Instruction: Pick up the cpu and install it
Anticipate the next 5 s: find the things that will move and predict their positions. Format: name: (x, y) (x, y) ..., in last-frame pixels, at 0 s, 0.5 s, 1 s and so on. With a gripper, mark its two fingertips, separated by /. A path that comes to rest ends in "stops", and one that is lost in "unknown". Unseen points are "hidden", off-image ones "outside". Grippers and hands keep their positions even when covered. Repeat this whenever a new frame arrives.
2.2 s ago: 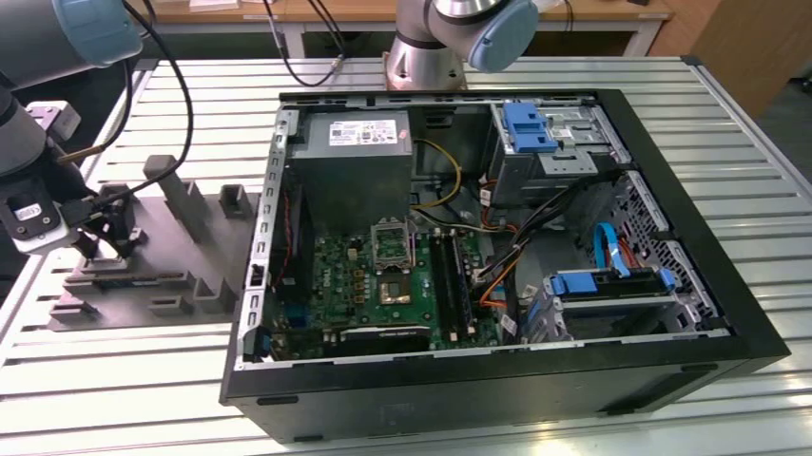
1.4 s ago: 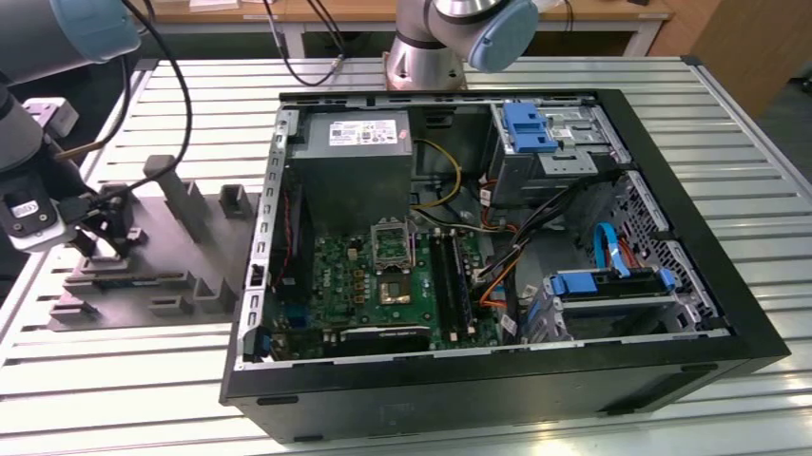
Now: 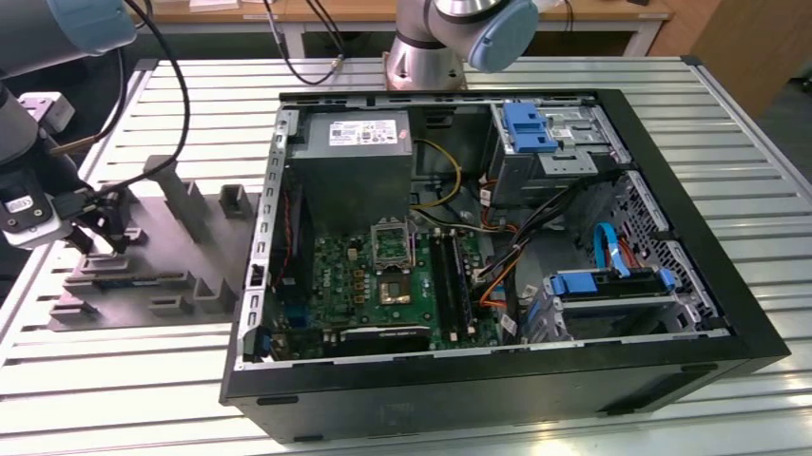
gripper: (124, 257)/(94, 259) (123, 256)/(93, 258) (123, 256)/(93, 257) (123, 255)/(92, 257) (122, 254)/(91, 256) (121, 254)/(91, 255) (116, 248)/(85, 250) stops

